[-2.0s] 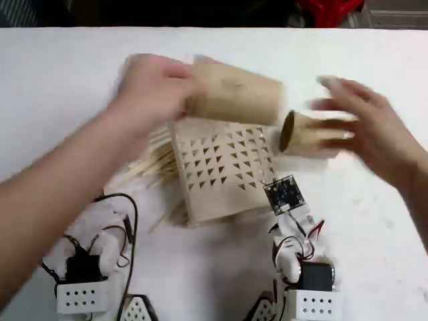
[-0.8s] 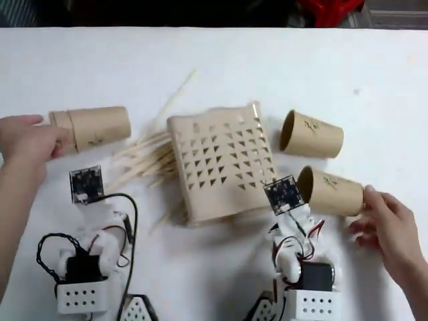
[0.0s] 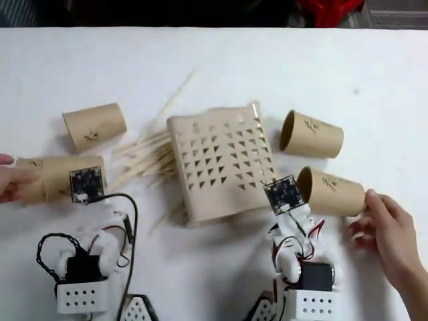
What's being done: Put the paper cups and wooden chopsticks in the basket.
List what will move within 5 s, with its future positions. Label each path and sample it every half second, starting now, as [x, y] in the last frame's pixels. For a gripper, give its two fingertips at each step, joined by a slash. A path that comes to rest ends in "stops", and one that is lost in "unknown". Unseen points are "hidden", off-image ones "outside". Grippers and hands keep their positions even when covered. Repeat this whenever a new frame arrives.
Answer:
brown paper cup: [45, 180] [3, 159] [25, 173] stops

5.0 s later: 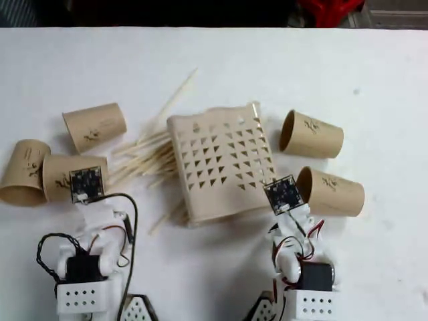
right gripper: [271, 203]/[276, 200] [271, 203]/[276, 200] [273, 202]/[278, 199] [274, 202]/[280, 199] [285, 199]/[291, 197] [281, 180]/[287, 177] [253, 126]/[263, 121] [255, 106]/[272, 104] [253, 127]/[270, 122] [251, 155]/[267, 148] [249, 183]/[265, 173]

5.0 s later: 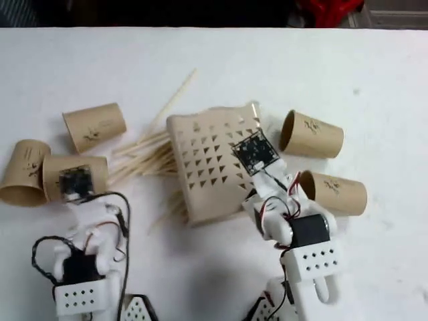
beige perforated basket: [223, 165] [220, 166] [220, 162] [223, 160] [222, 162] [227, 163] [235, 164] [244, 165] [260, 168] [274, 171] [278, 178]
brown paper cup: [332, 195] [332, 195] [332, 195] [332, 195] [333, 195] [333, 195] [333, 195] [334, 195] [337, 195] [340, 194] [341, 190]
pile of wooden chopsticks: [173, 162] [173, 161] [174, 160] [175, 159] [176, 159] [177, 159] [178, 158] [180, 158] [182, 156] stops
left gripper: [94, 195]/[99, 195] [89, 193]/[95, 193] [112, 137]/[119, 138] [145, 101]/[154, 103] [148, 87]/[160, 90] [143, 85]/[157, 87] [138, 84]/[152, 86] [142, 87]/[157, 90] [186, 106]/[201, 114] [221, 121]/[237, 132] [224, 115]/[243, 132]
right gripper: [249, 183]/[265, 173] [257, 187]/[270, 178] [250, 199]/[261, 190] [257, 203]/[266, 194] [266, 195]/[275, 188] [264, 196]/[273, 188] [259, 198]/[269, 190] [258, 200]/[268, 191] [272, 198]/[281, 192] [288, 194]/[297, 191] [313, 185]/[323, 185]

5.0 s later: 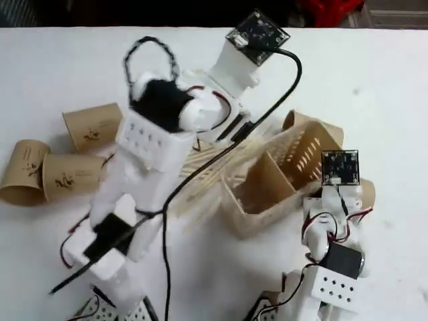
beige perforated basket: [278, 178] [278, 175] [275, 166] [270, 145] [227, 85] [189, 49] [174, 50] [177, 55] [174, 51] [169, 49] [165, 47]
left gripper: [224, 115]/[243, 132] [239, 132]/[255, 147] [242, 139]/[251, 149] [239, 130]/[245, 136] [190, 85]/[197, 90] [155, 56]/[162, 59] [147, 55]/[154, 57] [152, 56]/[159, 58] [149, 52]/[156, 54] [146, 52]/[153, 54] [141, 51]/[148, 53]
right gripper: [313, 185]/[323, 185] [316, 190]/[325, 190] [318, 198]/[326, 198] [318, 197]/[325, 197] [316, 197]/[323, 197] [314, 197]/[321, 197] [313, 197]/[320, 197] [313, 197]/[320, 197] [310, 197]/[316, 196] stops

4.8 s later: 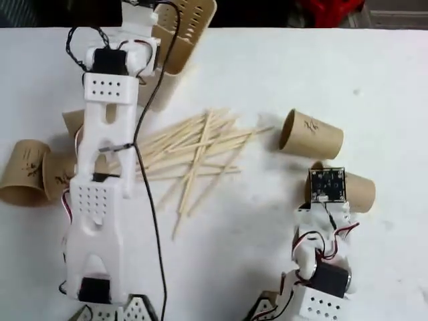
beige perforated basket: [169, 49] [160, 44] [165, 47] [170, 49] [175, 52] [206, 72] [237, 94] [248, 113] [218, 111] [208, 104] [185, 104]
pile of wooden chopsticks: [185, 152] [185, 152] [185, 152] [185, 152] [185, 152] [186, 153] [188, 162] [196, 185] [204, 201] stops
left gripper: [146, 52]/[152, 54] [134, 48]/[141, 50] [142, 53]/[149, 55] [150, 57]/[157, 60] [158, 62]/[165, 64] [189, 74]/[195, 78] [219, 92]/[225, 96] [226, 106]/[232, 110] [191, 92]/[198, 96] [173, 85]/[181, 88] [149, 76]/[164, 81]

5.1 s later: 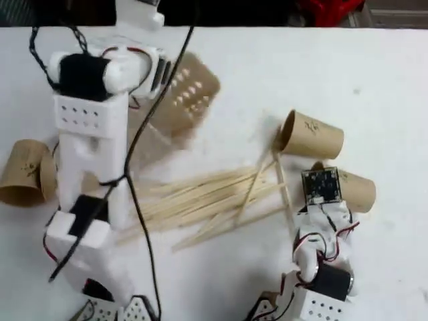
beige perforated basket: [167, 112] [191, 157] [194, 162] [194, 162] [194, 162] [194, 162] [194, 162] [188, 163] [185, 164] stops
left gripper: [136, 72]/[159, 79] [145, 85]/[166, 92] [143, 100]/[162, 111] [115, 126]/[132, 137] [105, 123]/[123, 133] [120, 145]/[139, 154] [129, 143]/[148, 152] [127, 148]/[143, 154] [129, 153]/[141, 158] [131, 158]/[140, 162] [131, 159]/[140, 162]
right gripper: [305, 197]/[312, 195] [304, 197]/[311, 195] [293, 187]/[300, 185] [260, 147]/[271, 142] [256, 138]/[272, 132] [252, 149]/[272, 141] [254, 149]/[274, 141] [255, 149]/[275, 141] [242, 155]/[262, 146] [225, 163]/[245, 151] [234, 166]/[254, 154]

